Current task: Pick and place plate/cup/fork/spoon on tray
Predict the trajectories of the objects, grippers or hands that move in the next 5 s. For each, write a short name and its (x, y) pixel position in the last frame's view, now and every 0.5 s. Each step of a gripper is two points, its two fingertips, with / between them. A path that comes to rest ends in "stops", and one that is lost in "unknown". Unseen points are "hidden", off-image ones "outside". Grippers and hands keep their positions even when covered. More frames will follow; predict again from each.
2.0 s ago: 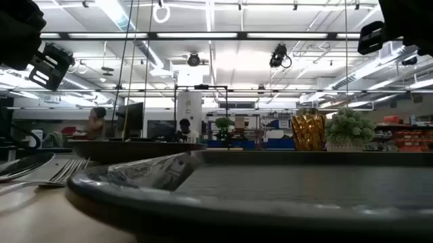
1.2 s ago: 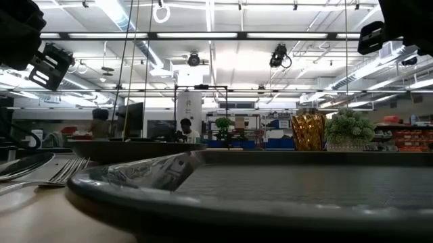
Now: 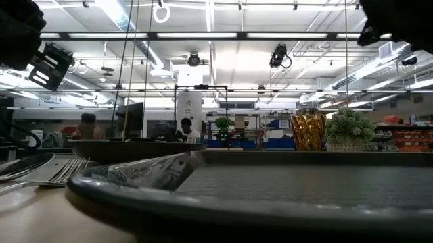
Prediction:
gold textured cup: (309, 134) (309, 134) (309, 134) (309, 134) (309, 134) (309, 134) (309, 134) (309, 134) (316, 134) (328, 117) (374, 97)
right gripper: (359, 3)/(361, 1) (346, 41)/(346, 39) (334, 56)/(336, 55) (323, 71)/(325, 70) (312, 85)/(314, 86) (302, 101)/(307, 102) (302, 115)/(298, 117) (309, 124)/(306, 124) (314, 128)/(312, 127) (325, 105)/(323, 104) (370, 82)/(368, 80)

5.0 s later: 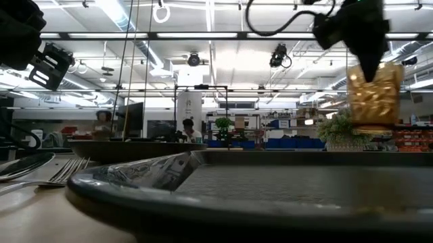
gold textured cup: (374, 97) (426, 112) (428, 116) stops
dark round plate: (137, 151) (137, 151) (137, 151) (137, 151) (137, 151) (137, 151) (137, 151) (137, 151) (137, 151) (158, 150) (196, 131)
right gripper: (370, 82)/(368, 80) outside outside outside (289, 63)/(285, 61) (237, 90)/(233, 88) (212, 114)/(208, 111) (197, 136)/(192, 132) (191, 151)/(187, 143) (192, 153)/(188, 147) (209, 125)/(206, 121)

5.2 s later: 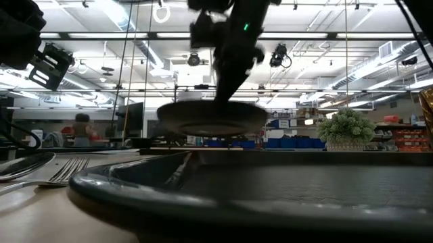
dark round plate: (212, 118) (271, 105) (329, 93) (383, 82) (414, 100) (423, 139) (417, 154) stops
left gripper: (42, 42)/(45, 24) (42, 42)/(45, 24) (42, 42)/(45, 24) (42, 42)/(45, 24) (42, 42)/(45, 24) (42, 42)/(45, 24) (42, 42)/(45, 24) (42, 42)/(45, 24) (42, 42)/(45, 24) (61, 26)/(62, 22) (66, 17)/(68, 14)
right gripper: (221, 107)/(218, 103) outside outside outside outside outside outside (271, 24)/(267, 21) (235, 55)/(229, 51) (255, 14)/(250, 10) (281, 13)/(277, 10)

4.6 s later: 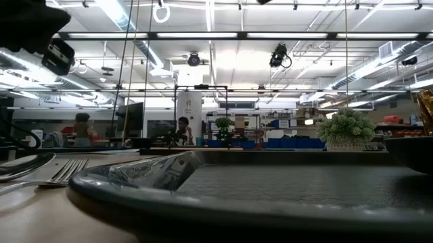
fork with orange handle: (42, 181) (42, 181) (42, 181) (42, 181) (42, 181) (42, 181) (42, 181) (41, 181) (40, 182) (40, 179) (45, 165)
left gripper: (68, 19)/(70, 16) (66, 16)/(67, 13) (65, 66)/(69, 63) (71, 103)/(78, 100) (86, 132)/(92, 129) (87, 152)/(97, 149) (79, 166)/(93, 163) (74, 172)/(88, 169) (72, 172)/(83, 171) (72, 169)/(80, 168) (79, 151)/(87, 150)
right gripper: (262, 5)/(258, 2) (286, 15)/(282, 12) (289, 16)/(284, 12) (287, 13)/(282, 9) (283, 9)/(279, 5) (282, 6)/(278, 3) (282, 4)/(278, 1) (281, 3)/(278, 1) (281, 2)/(279, 1) (282, 2)/(279, 1) (285, 5)/(281, 2)

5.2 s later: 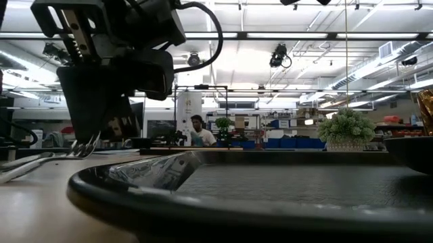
fork with orange handle: (47, 159) (89, 74) (188, 55) (375, 135) (365, 166) (340, 175) (319, 179) (298, 182) stops
left gripper: (83, 143)/(90, 142) (134, 93)/(140, 92) (198, 76)/(201, 75) (283, 107)/(278, 108) (287, 128)/(281, 127) (269, 134)/(264, 133) (268, 141)/(263, 139) (267, 148)/(262, 146) (228, 135)/(226, 133) (138, 114)/(145, 115) (50, 135)/(69, 138)

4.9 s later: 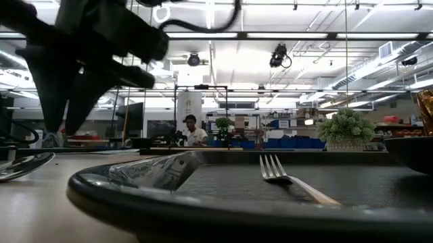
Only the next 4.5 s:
spoon with yellow handle: (22, 167) (22, 167) (22, 167) (22, 167) (22, 167) (16, 163) (34, 115) (122, 71) (206, 115) (223, 153)
left gripper: (52, 133)/(70, 136) (43, 141)/(64, 148) (33, 150)/(58, 160) (24, 165)/(47, 171) (22, 167)/(45, 173) (13, 168)/(28, 169) (67, 114)/(76, 113) (132, 73)/(138, 72) (187, 88)/(192, 89) (208, 106)/(212, 109)

